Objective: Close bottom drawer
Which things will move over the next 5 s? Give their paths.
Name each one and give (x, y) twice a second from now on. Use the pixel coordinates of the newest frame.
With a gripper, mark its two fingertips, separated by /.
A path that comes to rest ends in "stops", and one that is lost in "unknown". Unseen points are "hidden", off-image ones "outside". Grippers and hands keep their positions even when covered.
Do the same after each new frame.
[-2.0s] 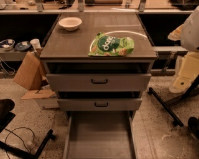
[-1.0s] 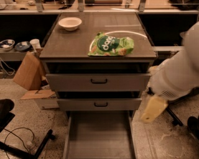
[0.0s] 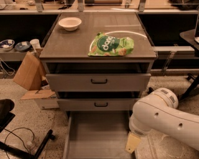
robot gripper with yellow fingers: (128, 152)/(137, 113) (126, 152)/(134, 115) (121, 158)/(129, 125) (119, 158)/(127, 137) outside outside outside outside outside outside outside

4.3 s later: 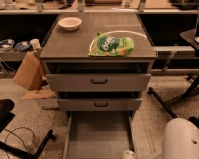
gray drawer with black handle: (101, 137) (101, 137) (101, 136) (100, 135) (100, 134) (101, 133) (101, 132) (101, 130) (100, 128) (100, 125) (100, 124)
robot gripper with yellow fingers: outside outside outside outside outside (121, 157)/(123, 155) (120, 155)/(122, 154) (119, 152)/(120, 150) (118, 148)/(120, 146) (119, 143)/(121, 141) (119, 138)/(121, 136)

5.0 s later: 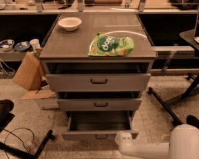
gray drawer with black handle: (100, 124) (101, 121) (101, 120) (101, 118) stops
robot gripper with yellow fingers: (119, 138)/(121, 136) (120, 133)/(122, 131) (121, 129)/(123, 127) (121, 126)/(123, 124) (121, 121)/(123, 120) (121, 122)/(122, 120) (120, 122)/(122, 120) (121, 123)/(123, 121) (120, 124)/(123, 120) (119, 126)/(123, 118) (118, 129)/(124, 115)

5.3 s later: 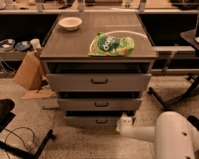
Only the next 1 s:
robot gripper with yellow fingers: (117, 130)/(124, 113) (125, 134)/(130, 120) (138, 139)/(141, 125)

